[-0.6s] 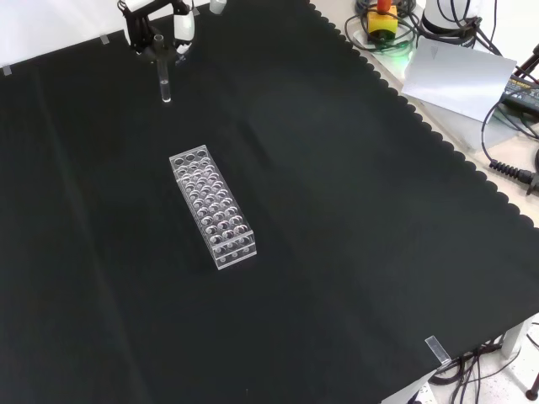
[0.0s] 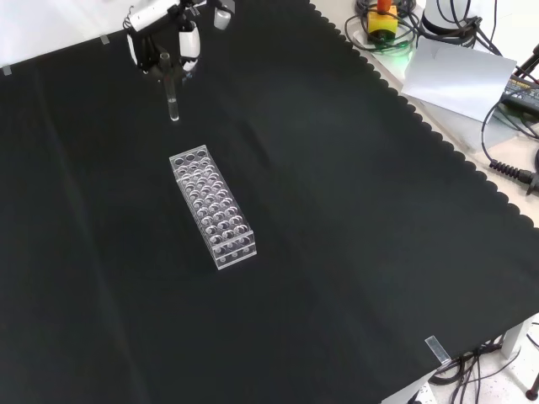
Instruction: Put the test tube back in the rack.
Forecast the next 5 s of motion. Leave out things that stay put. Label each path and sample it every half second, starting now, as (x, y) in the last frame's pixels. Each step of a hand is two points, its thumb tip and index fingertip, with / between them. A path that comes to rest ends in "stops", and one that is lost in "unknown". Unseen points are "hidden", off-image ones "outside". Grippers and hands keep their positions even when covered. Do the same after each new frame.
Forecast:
clear test tube: (169, 88) (175, 105) (180, 119) (180, 122) (180, 125) (181, 128) (183, 130) (186, 135) (187, 144) (192, 150) (196, 154)
white and black robot hand: (177, 73)/(160, 76) (181, 90)/(165, 94) (184, 104)/(168, 109) (184, 108)/(168, 112) (184, 112)/(168, 116) (185, 116)/(168, 120) (188, 118)/(172, 122) (191, 124)/(175, 128) (191, 131)/(175, 136) (197, 138)/(181, 142) (201, 142)/(185, 146)

